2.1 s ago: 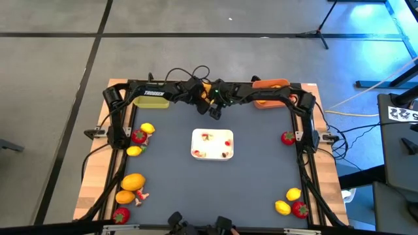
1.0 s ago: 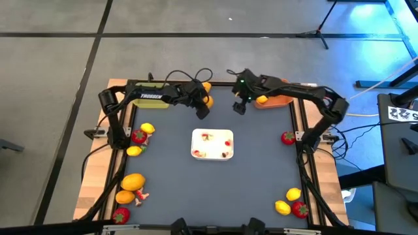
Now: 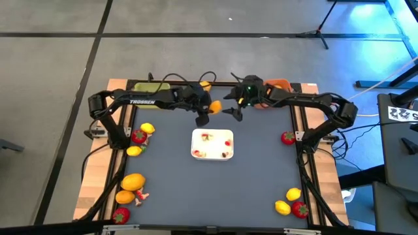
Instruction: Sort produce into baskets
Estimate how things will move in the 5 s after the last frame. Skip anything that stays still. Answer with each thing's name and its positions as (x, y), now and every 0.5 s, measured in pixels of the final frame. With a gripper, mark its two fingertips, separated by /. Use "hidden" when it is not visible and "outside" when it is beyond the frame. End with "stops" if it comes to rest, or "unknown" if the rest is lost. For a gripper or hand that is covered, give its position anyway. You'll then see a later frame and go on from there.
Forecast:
small orange: (215, 106) (220, 110) (232, 104) (243, 98) (260, 92) (275, 91) (278, 95) (281, 98) hidden hidden hidden
robot's left gripper: (212, 105)/(213, 111) (217, 108)/(217, 114) (217, 108)/(218, 114) (214, 105)/(216, 116) (212, 106)/(214, 117) (212, 106)/(213, 117) (212, 106)/(214, 117) (212, 105)/(214, 116) (201, 87)/(207, 97) (197, 82)/(203, 92) (197, 81)/(205, 93)
robot's right gripper: (222, 111)/(224, 99) (219, 117)/(219, 104) (219, 114)/(220, 107) (228, 106)/(230, 98) (262, 93)/(268, 87) (276, 97)/(282, 93) (277, 97)/(284, 93) (275, 98)/(285, 92) (253, 98)/(261, 91) (249, 101)/(256, 93) (249, 101)/(257, 93)

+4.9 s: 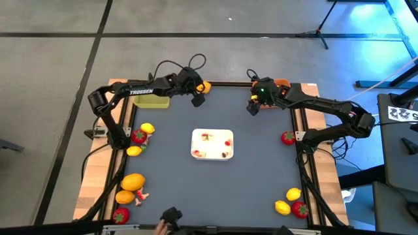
large yellow-orange fruit: (204, 87) (204, 87) (204, 87) (205, 88) (205, 86) (211, 86) (218, 91) (222, 100) (226, 105) (227, 104) (229, 103)
robot's left gripper: (198, 81)/(205, 93) (197, 74)/(205, 84) (200, 76)/(207, 84) (201, 86)/(206, 95) (201, 88)/(204, 95) (206, 84)/(208, 90) (217, 96)/(217, 104) (221, 102)/(221, 111) stops
robot's right gripper: (249, 101)/(256, 93) (249, 101)/(256, 93) (249, 100)/(256, 92) (249, 100)/(256, 92) (248, 101)/(255, 93) (244, 103)/(250, 94) (233, 103)/(236, 94) (230, 110)/(230, 100) stops

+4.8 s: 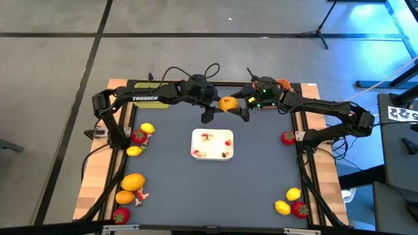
large yellow-orange fruit: (228, 104) (231, 101) (238, 95) (253, 90) (265, 86) (263, 89) (263, 90) (263, 90) hidden hidden hidden
robot's left gripper: (223, 102)/(223, 111) (223, 100)/(224, 109) (221, 100)/(222, 112) (220, 101)/(221, 113) (220, 100)/(221, 113) (220, 100)/(221, 113) (220, 101)/(221, 113) (212, 101)/(213, 113) (185, 109)/(189, 120) (161, 117)/(166, 128) (148, 120)/(154, 131)
robot's right gripper: (228, 110)/(231, 97) (227, 109)/(229, 100) (236, 101)/(241, 92) (261, 89)/(270, 82) (260, 91)/(270, 85) (258, 93)/(269, 86) (260, 90)/(271, 83) (250, 95)/(258, 86) (243, 102)/(250, 91) stops

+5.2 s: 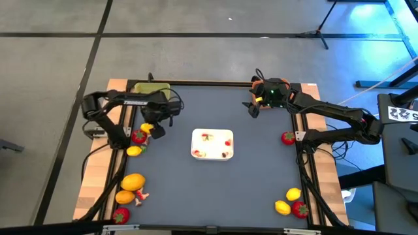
yellow lemon: (148, 128) (148, 127) (159, 121) (181, 109) (201, 102) (214, 97) (220, 97) (223, 98) (226, 96) (248, 88) (259, 88)
robot's left gripper: (147, 121)/(152, 131) (147, 124)/(149, 131) (156, 119)/(158, 126) (179, 108)/(181, 114) (200, 99)/(202, 106) (212, 94)/(214, 101) (218, 95)/(219, 102) (220, 97)/(222, 104) (217, 95)/(220, 106) (209, 96)/(213, 106) (209, 95)/(213, 106)
robot's right gripper: (243, 103)/(250, 91) (243, 103)/(250, 91) (243, 103)/(250, 91) (241, 104)/(246, 93) (235, 106)/(238, 93) (226, 109)/(228, 95) (220, 107)/(223, 92) (220, 104)/(222, 94) (224, 100)/(227, 92) (248, 90)/(253, 83) (258, 91)/(263, 87)

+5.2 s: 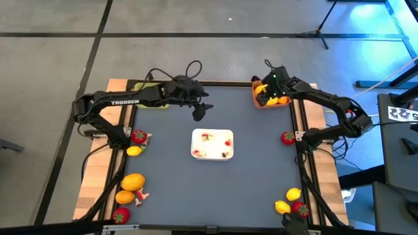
robot's right gripper: (258, 95)/(263, 91) (257, 100)/(264, 94) (258, 97)/(266, 90) (250, 110)/(257, 100) (253, 124)/(258, 113) (264, 130)/(270, 119) (277, 134)/(285, 124) (281, 138)/(289, 128) (284, 141)/(293, 130) (285, 144)/(292, 133) (287, 141)/(291, 134)

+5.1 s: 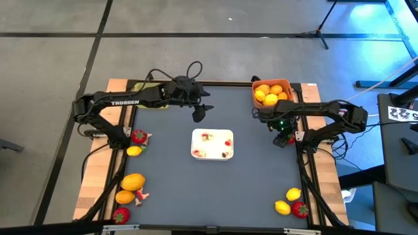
red tomato: (288, 138) (263, 120) (240, 105) (228, 104) (222, 107) (212, 108) (212, 111) (217, 111) (219, 108) stops
robot's left gripper: (211, 96)/(214, 107) (210, 96)/(213, 108) (208, 98)/(211, 109) (199, 100)/(203, 110) (198, 100)/(202, 110) (206, 101)/(210, 111) (206, 102)/(210, 112) (213, 105)/(215, 115) (214, 100)/(218, 110) (216, 103)/(219, 112) (218, 97)/(221, 107)
robot's right gripper: (287, 141)/(291, 134) (267, 124)/(271, 116) (240, 109)/(244, 102) (227, 109)/(230, 102) (221, 112)/(225, 104) (221, 110)/(226, 98) (235, 114)/(240, 102) stops

